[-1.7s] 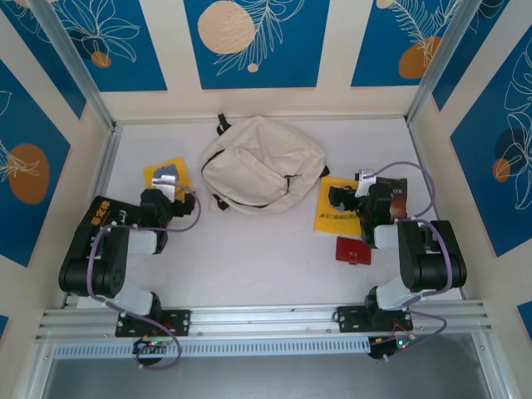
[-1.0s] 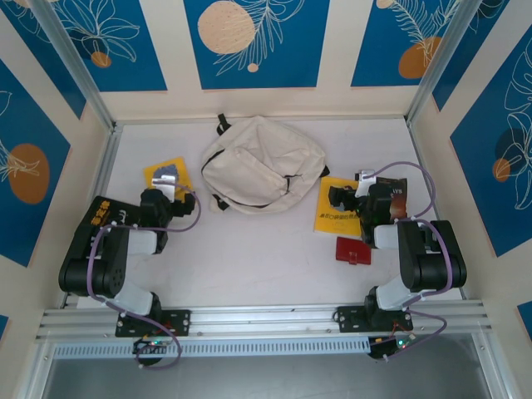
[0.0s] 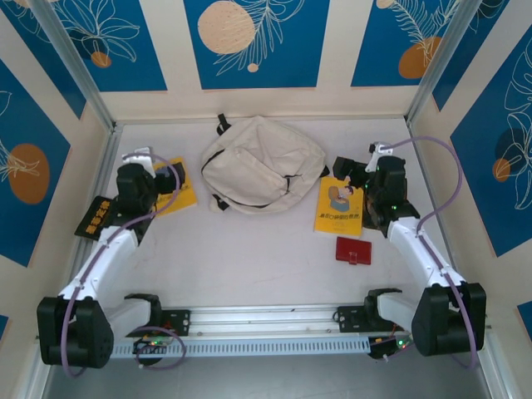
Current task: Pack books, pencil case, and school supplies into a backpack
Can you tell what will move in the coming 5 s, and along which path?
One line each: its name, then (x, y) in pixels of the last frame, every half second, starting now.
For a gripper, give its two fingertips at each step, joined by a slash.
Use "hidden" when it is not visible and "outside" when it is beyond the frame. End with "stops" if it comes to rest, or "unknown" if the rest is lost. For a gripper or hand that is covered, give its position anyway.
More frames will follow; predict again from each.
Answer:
beige backpack: (262, 165) (261, 168) (261, 171) (259, 178) (259, 193) (262, 198) (262, 198) (262, 198) (262, 198) (260, 197) (255, 196)
robot's left gripper: (132, 175)/(163, 167) (195, 168)/(222, 162) (224, 193)/(240, 191) (230, 216)/(242, 216) (241, 233)/(258, 236) (271, 211)/(284, 214) (278, 217)/(285, 220) (279, 218)/(285, 221) (282, 217)/(282, 217) (280, 214)/(280, 214) (269, 223)/(269, 223)
robot's right gripper: (348, 158)/(375, 167) (303, 178)/(323, 188) (277, 180)/(293, 187) (278, 204)/(295, 210) (294, 206)/(311, 212) (314, 194)/(330, 204) (318, 201)/(332, 212) (319, 201)/(332, 211) (320, 201)/(332, 211) (308, 199)/(319, 209) (312, 207)/(312, 207)

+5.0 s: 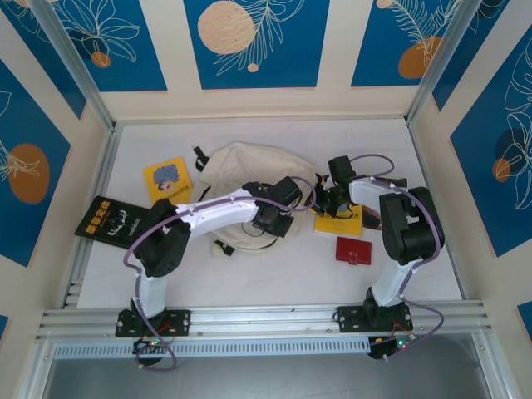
beige backpack: (255, 196) (254, 193) (254, 190) (261, 194) (262, 195) (261, 195) (260, 190) (259, 186) stops
robot's left gripper: (269, 223)/(269, 223) (250, 230)/(250, 230) (233, 231)/(233, 231) (270, 224)/(270, 224) (280, 221)/(280, 222) (276, 225)/(277, 225) (264, 232)/(264, 232) (231, 231)/(231, 231) (236, 231)/(236, 231) (246, 225)/(246, 225) (220, 220)/(220, 220)
robot's right gripper: (311, 207)/(312, 207) (314, 200)/(314, 201) (314, 196)/(317, 198) (313, 207)/(325, 218) (311, 214)/(317, 223) (313, 220)/(316, 223) (318, 214)/(319, 216) (321, 203)/(323, 204) (317, 192)/(330, 207) (300, 209)/(310, 223) (306, 216)/(310, 220)

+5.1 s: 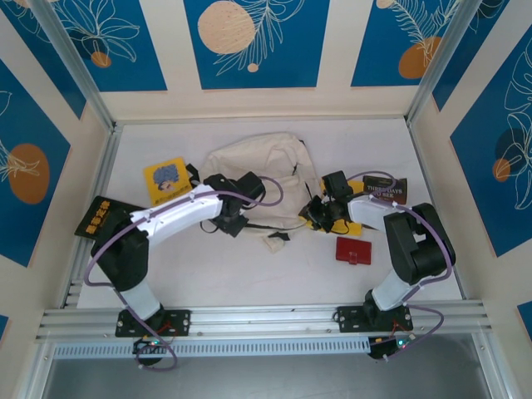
beige backpack: (261, 185) (263, 184) (263, 184) (261, 184) (259, 184) (258, 184) (255, 184) (250, 184) stops
yellow book with boy illustration: (340, 206) (340, 206) (340, 206) (340, 206) (340, 206) (340, 206) (340, 206) (338, 205) (332, 204) stops
robot's left gripper: (215, 216)/(215, 216) (211, 199)/(211, 199) (209, 204)/(209, 204) (194, 194)/(211, 207) (238, 194)/(257, 204) (267, 207)/(280, 218) (263, 212)/(269, 217) (239, 207)/(254, 216) (273, 190)/(286, 194) (300, 194)/(308, 196) (304, 203)/(307, 204)
robot's right gripper: (307, 217)/(310, 221) (308, 216)/(312, 220) (312, 215)/(315, 217) (311, 200)/(326, 211) (331, 193)/(347, 206) (333, 197)/(348, 210) (335, 202)/(351, 215) (353, 209)/(368, 220) (345, 213)/(357, 219) (341, 213)/(352, 220) (343, 214)/(351, 219)

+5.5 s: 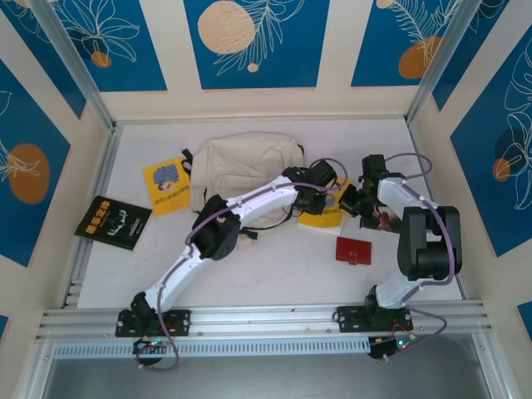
yellow book with boy illustration: (327, 204) (327, 199) (316, 189) (282, 186) (268, 183) (267, 176) (266, 168) (257, 152) (246, 131) (246, 133) (284, 152)
robot's left gripper: (303, 203)/(306, 204) (297, 188)/(311, 192) (260, 176)/(283, 176) (236, 190)/(256, 176) (233, 194)/(252, 178) (242, 184)/(253, 165) (246, 170)/(249, 164) (237, 151)/(238, 149) (227, 132)/(228, 129) (224, 133)/(226, 128) (207, 171)/(227, 161)
robot's right gripper: (348, 211)/(348, 211) (348, 197)/(349, 197) (339, 181)/(340, 181) (300, 173)/(300, 173) (284, 170)/(284, 170) (284, 164)/(284, 164) (290, 165)/(290, 165) (289, 165)/(294, 184) (259, 146)/(258, 168) (260, 144)/(259, 148) (302, 164)/(303, 167)

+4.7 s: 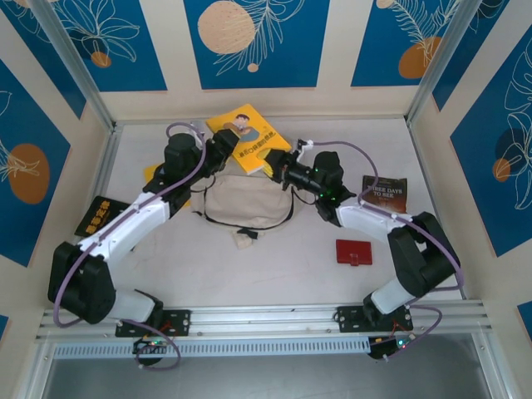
beige backpack: (248, 183) (248, 183) (248, 183) (248, 183) (253, 183) (261, 183) stops
yellow book with boy illustration: (249, 139) (299, 159) (327, 176) (328, 182) (336, 189) (334, 191) (299, 189) (292, 183) (276, 176) (264, 174) hidden
robot's left gripper: (220, 146)/(227, 133) (211, 185)/(233, 184) (232, 210)/(249, 221) (241, 213)/(244, 215) (250, 202)/(250, 203) (255, 160)/(255, 160) (259, 155)/(259, 155) (263, 155)/(263, 155) (269, 157)/(269, 157) stops
robot's right gripper: (265, 150)/(265, 154) (319, 171)/(320, 174) (335, 190)/(337, 193) (334, 194)/(337, 197) (348, 201)/(350, 204) (343, 203)/(345, 206) (311, 198)/(313, 201) (303, 195)/(305, 198) (288, 182)/(289, 185) (269, 176)/(271, 179) (282, 179)/(292, 192)

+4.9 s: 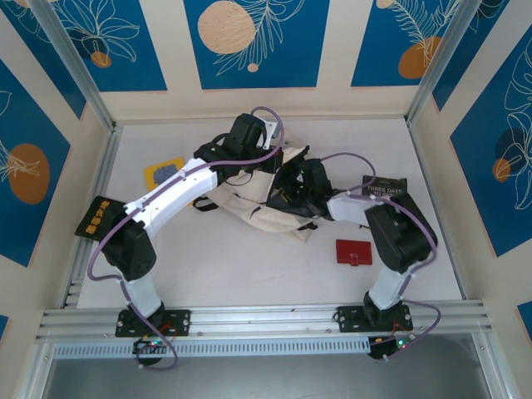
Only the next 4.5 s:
beige backpack: (263, 180) (268, 185) (274, 178) (281, 170) stops
yellow book with blue-haired figure: (170, 186) (170, 186) (170, 186) (170, 186) (170, 186) (170, 186) (174, 190) (209, 209) (214, 215) (220, 222)
robot's left gripper: (269, 154)/(269, 154) (246, 172)/(266, 174) (217, 196)/(236, 192) (241, 181)/(258, 178) (184, 172)/(210, 165) (164, 195)/(185, 190) (169, 201)/(187, 197) (202, 218)/(221, 215) (210, 216)/(235, 211) (182, 238)/(205, 226)
robot's right gripper: (276, 177)/(285, 189) (319, 195)/(335, 207) (305, 184)/(323, 193) (298, 190)/(316, 199) (297, 191)/(317, 201) (288, 192)/(308, 201) (285, 193)/(304, 202) (285, 193)/(304, 202) (277, 201)/(296, 207) (247, 209)/(261, 210)

